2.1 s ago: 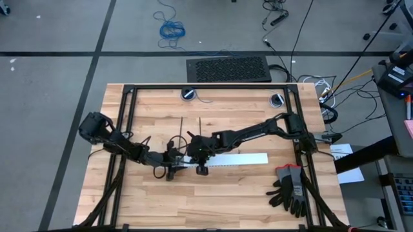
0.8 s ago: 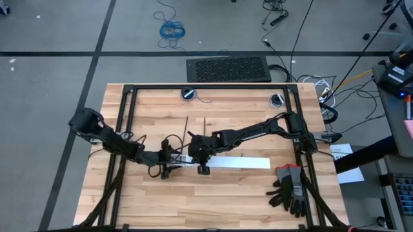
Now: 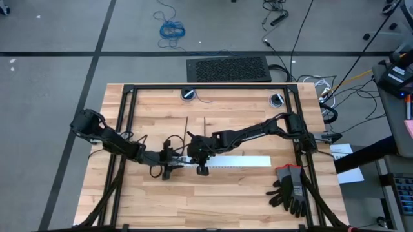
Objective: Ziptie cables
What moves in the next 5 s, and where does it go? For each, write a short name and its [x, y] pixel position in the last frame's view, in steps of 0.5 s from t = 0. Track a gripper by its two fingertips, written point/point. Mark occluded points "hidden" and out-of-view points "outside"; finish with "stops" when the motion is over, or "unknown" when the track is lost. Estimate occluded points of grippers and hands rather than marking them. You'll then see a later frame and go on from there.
robot's left gripper: [184, 158]/[184, 167] [187, 160]/[185, 176] [188, 157]/[187, 172] [185, 157]/[186, 168] [185, 158]/[186, 167] [186, 157]/[186, 169] [183, 155]/[184, 168] [183, 158]/[184, 168] [185, 160]/[184, 173] [175, 155]/[176, 169] [177, 156]/[179, 170]

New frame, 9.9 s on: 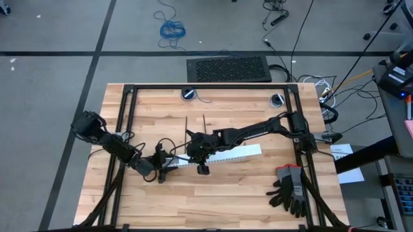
robot's right gripper: [189, 163]/[189, 163] [185, 164]/[185, 164] [181, 166]/[181, 166] [180, 165]/[180, 165] [185, 166]/[185, 166] [185, 167]/[185, 167] [185, 167]/[185, 167] [185, 167]/[185, 167] [185, 167]/[185, 167] [185, 159]/[185, 159] [183, 160]/[183, 160]

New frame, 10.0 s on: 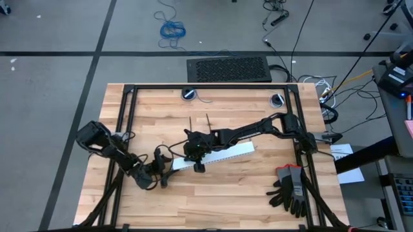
robot's left gripper: [176, 159]/[179, 168] [177, 159]/[179, 168] [178, 158]/[180, 167] [179, 160]/[181, 170] [175, 155]/[177, 168] [168, 140]/[168, 155] [171, 137]/[170, 152] [166, 134]/[166, 148] [161, 131]/[161, 144] stops
robot's right gripper: [185, 162]/[185, 162] [184, 162]/[184, 162] [184, 161]/[184, 161] [184, 162]/[183, 161] [198, 151]/[198, 145] [235, 132]/[235, 131] [260, 139]/[260, 139] [252, 142]/[252, 142] [253, 136]/[253, 136] [263, 133]/[263, 133] [266, 131]/[266, 131]

